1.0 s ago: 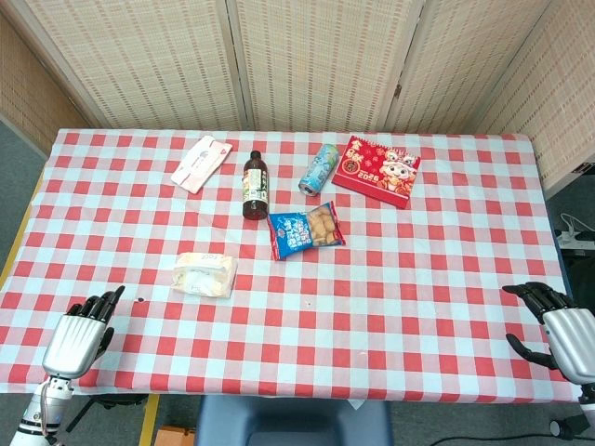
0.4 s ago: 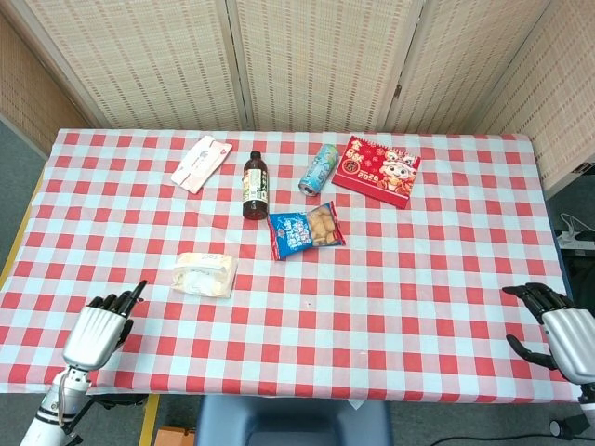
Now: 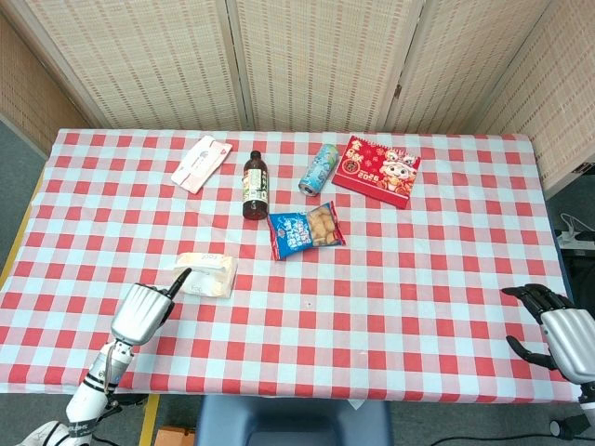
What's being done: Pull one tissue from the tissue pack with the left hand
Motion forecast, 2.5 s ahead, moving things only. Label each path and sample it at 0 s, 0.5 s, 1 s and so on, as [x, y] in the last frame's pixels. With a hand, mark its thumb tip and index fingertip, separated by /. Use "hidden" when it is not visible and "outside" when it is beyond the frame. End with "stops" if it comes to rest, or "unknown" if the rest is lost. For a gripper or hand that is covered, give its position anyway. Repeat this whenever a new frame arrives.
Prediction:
white tissue: [201, 274] [201, 274] [201, 274] [162, 265] [100, 282] [124, 307]
left hand: [173, 303]/[190, 269] [198, 284]/[211, 256] [198, 269]/[202, 259] [154, 266]/[161, 254] [83, 282]/[86, 269] [93, 315]/[99, 273]
right hand: [508, 337]/[502, 290] [507, 338]/[500, 291] [506, 340]/[498, 293] [506, 342]/[497, 296] [503, 343]/[494, 298] [501, 344]/[492, 298]

